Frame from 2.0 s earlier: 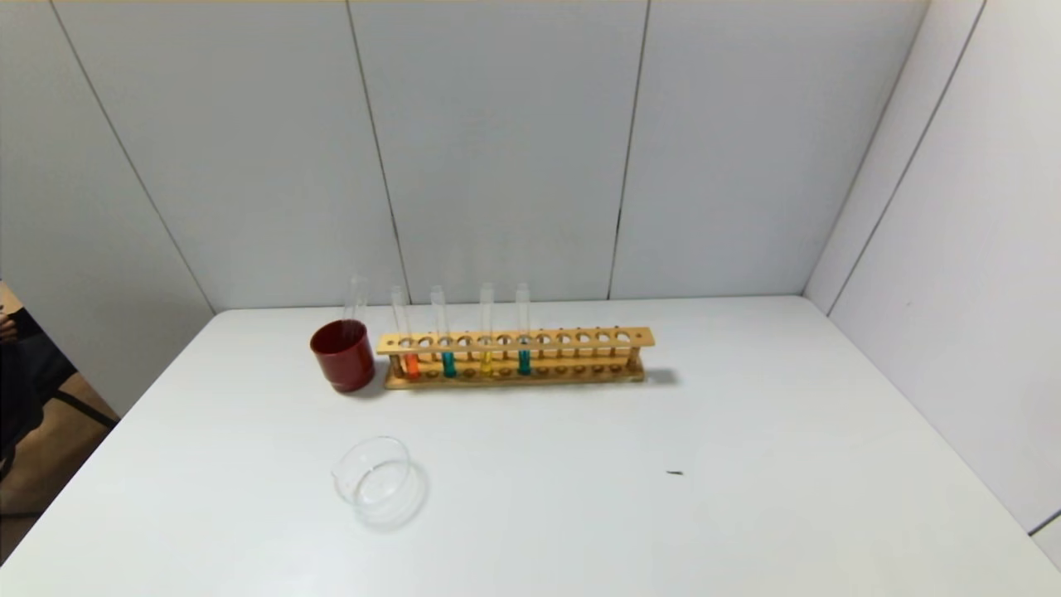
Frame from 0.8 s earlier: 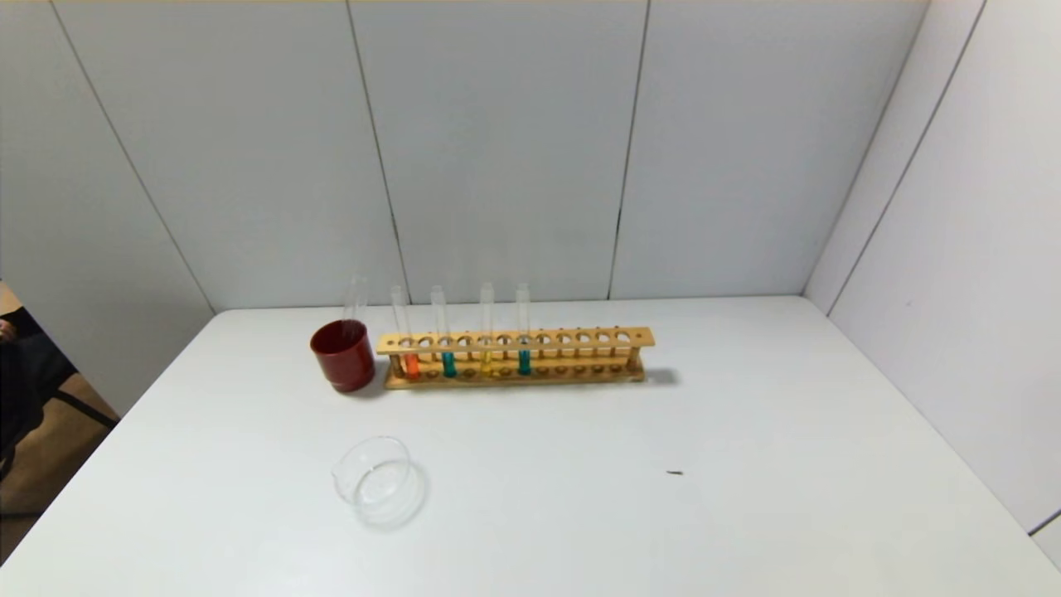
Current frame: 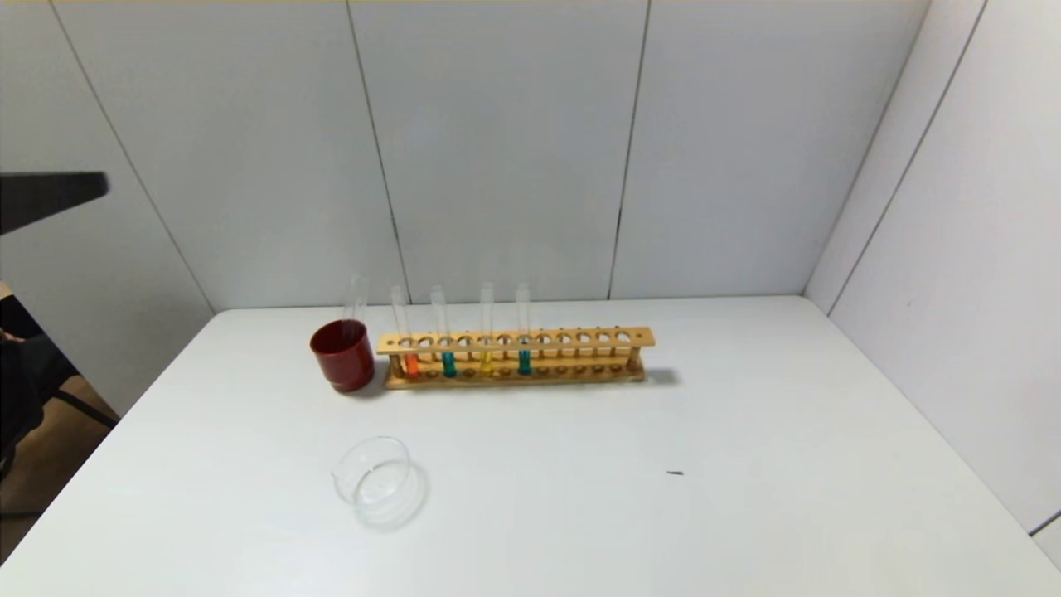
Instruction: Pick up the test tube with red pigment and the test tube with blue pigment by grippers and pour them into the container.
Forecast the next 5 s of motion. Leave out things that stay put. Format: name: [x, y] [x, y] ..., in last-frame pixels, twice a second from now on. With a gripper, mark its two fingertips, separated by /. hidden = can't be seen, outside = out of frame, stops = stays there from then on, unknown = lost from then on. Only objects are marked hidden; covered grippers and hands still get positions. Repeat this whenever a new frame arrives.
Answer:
test tube with red pigment: [404, 333] [404, 333] [404, 333] [404, 333] [404, 333] [404, 333] [404, 332] [399, 315] [373, 258] [281, 276] [188, 364]
robot's left gripper: outside/[108, 187] [237, 218]/[317, 219] [308, 278]/[374, 279] [342, 299]/[402, 301] [362, 309]/[418, 311] [375, 307]/[422, 308] [405, 322]/[415, 322] [406, 307]/[415, 308] [373, 225]/[384, 226] [275, 258]/[288, 264] [193, 361]/[205, 374]

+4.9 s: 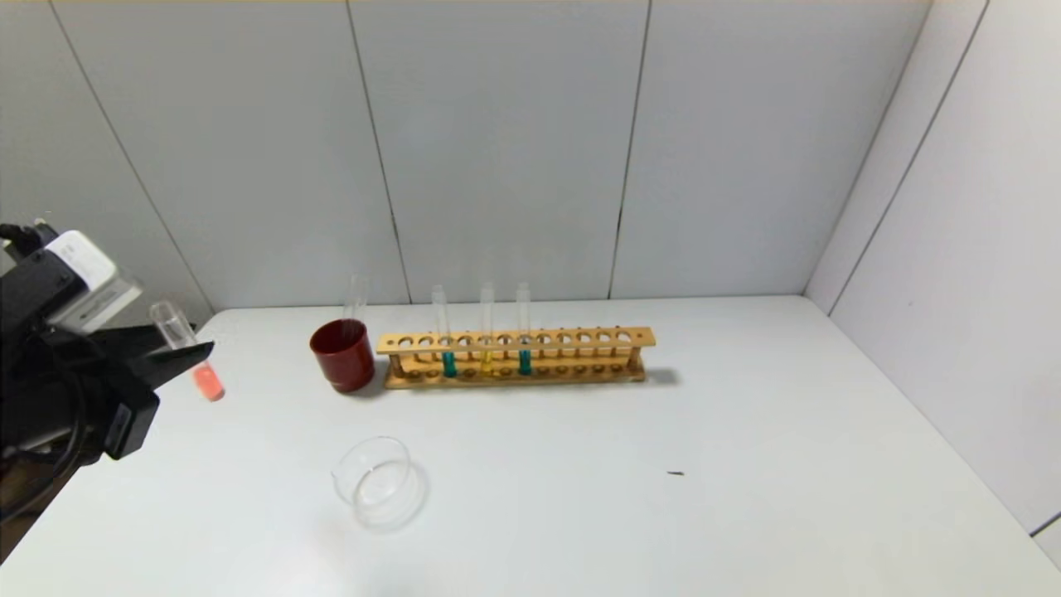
test tube with red pigment: [187, 350] [190, 405] [192, 459] [263, 407] [305, 386] [314, 396] [305, 406] [314, 392] [329, 384] [336, 380] [344, 378]
robot's left gripper: [196, 337]/[209, 348] [199, 441]/[208, 457] [225, 454]/[231, 470] [277, 408]/[282, 422] [312, 383]/[316, 396] [326, 398]/[327, 410] [317, 415]/[316, 427] [327, 400]/[325, 411] [343, 390]/[341, 401] [348, 388]/[345, 398] [355, 389]/[352, 399]

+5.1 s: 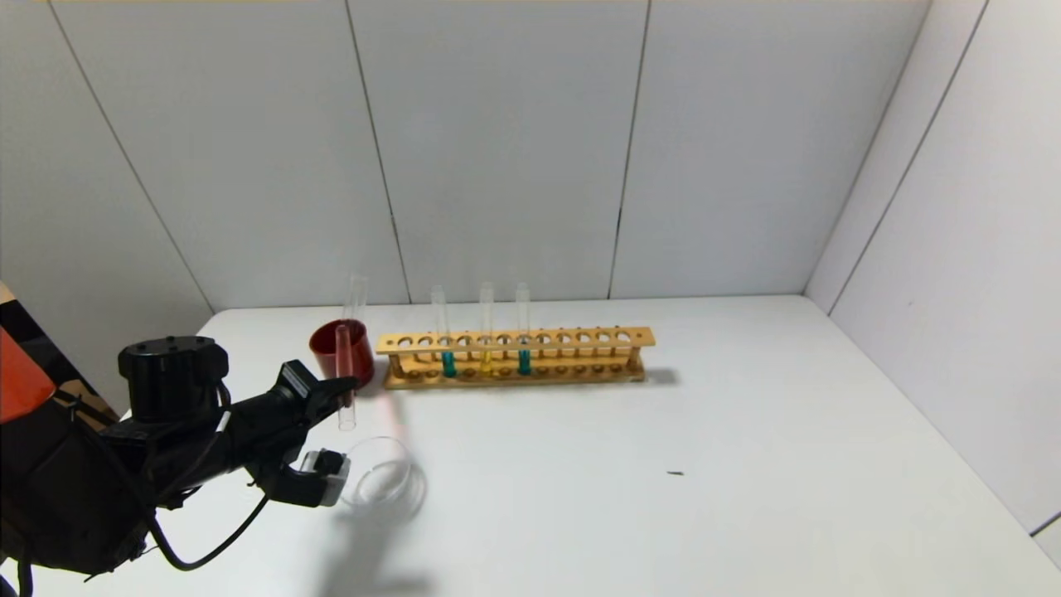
test tube with red pigment: [345, 378] [347, 376] [347, 371] [346, 363] [344, 356] [342, 346] [342, 334] [335, 313] [292, 250] [273, 228] [279, 244]
robot's left gripper: [357, 389]/[353, 399] [358, 388]/[354, 397] [358, 385]/[354, 393] [358, 378]/[353, 386] [355, 370]/[350, 378] [353, 362]/[347, 369] [358, 351]/[352, 357] [350, 338]/[344, 345] [273, 256]/[276, 269] [240, 203]/[254, 211] [274, 225]/[285, 228]

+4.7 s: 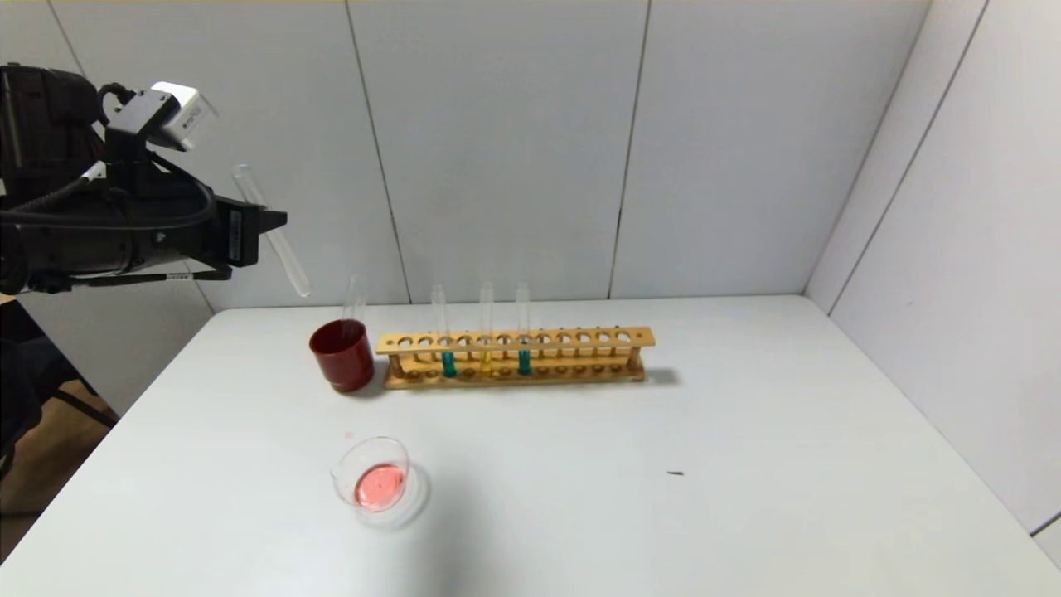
test tube with red pigment: [272, 231] [286, 256] [300, 281] [313, 303] [319, 309] [325, 315] [339, 325] [347, 330] stops
robot's left gripper: [268, 217]/[281, 220] [283, 236]/[292, 239] [300, 269]/[310, 272] [312, 297]/[320, 299] [321, 302]/[329, 304] [324, 307]/[333, 310] [319, 300]/[340, 307] [302, 288]/[352, 305] [294, 282]/[349, 307] [348, 284]/[400, 315] [385, 293]/[432, 321]

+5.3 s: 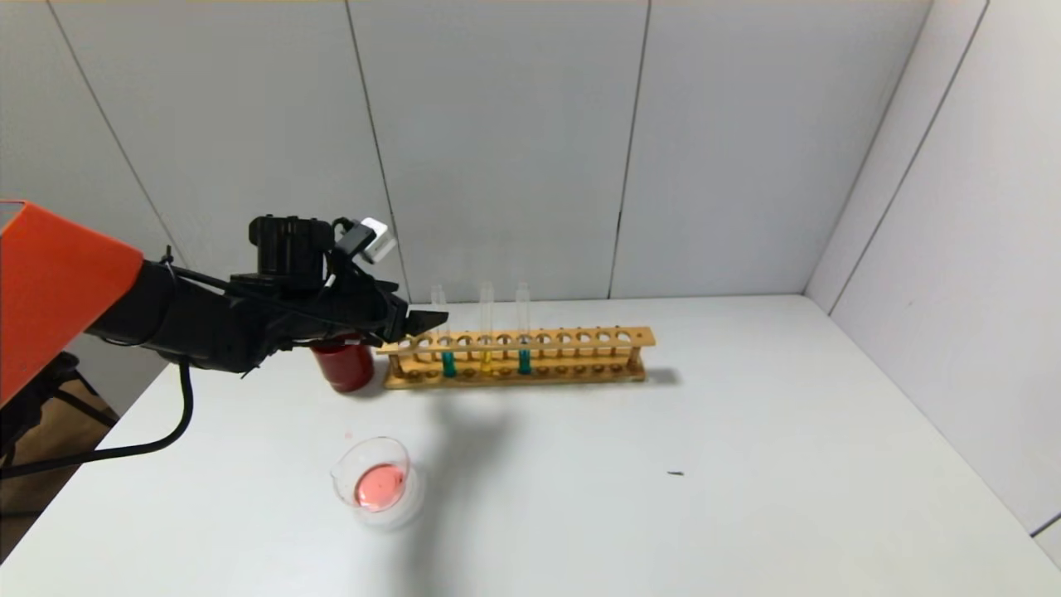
test tube with blue pigment: [443, 332] [443, 332] [443, 332] [442, 329] [435, 280] [412, 238] [372, 294] [332, 349] [313, 369] stops
robot's left gripper: [399, 291]/[444, 316] [418, 292]/[459, 313] [441, 301]/[452, 307] [445, 302]/[452, 306] [437, 251]/[445, 254] [412, 202]/[421, 207] [351, 274]/[359, 282] [335, 327]/[342, 337] [329, 367]/[334, 380] [316, 373]/[319, 386] [329, 375]/[330, 388]

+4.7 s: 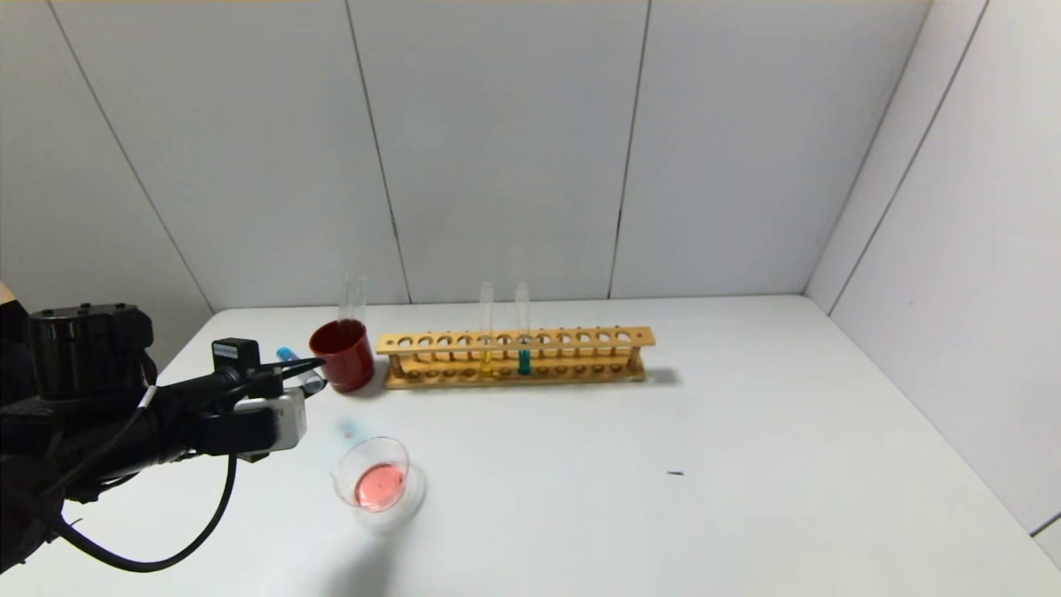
test tube with blue pigment: [300, 370] [319, 369] [330, 367] [333, 364] [346, 361] [347, 358] [343, 350] [343, 343] [343, 338] [343, 331] [346, 323]
robot's left gripper: [320, 372]/[321, 385] [339, 373]/[339, 386] [340, 384]/[340, 395] [346, 382]/[345, 393] [360, 380]/[360, 390] [362, 380]/[360, 390] [356, 373]/[354, 383] [358, 360]/[356, 369] [358, 357]/[356, 366] stops

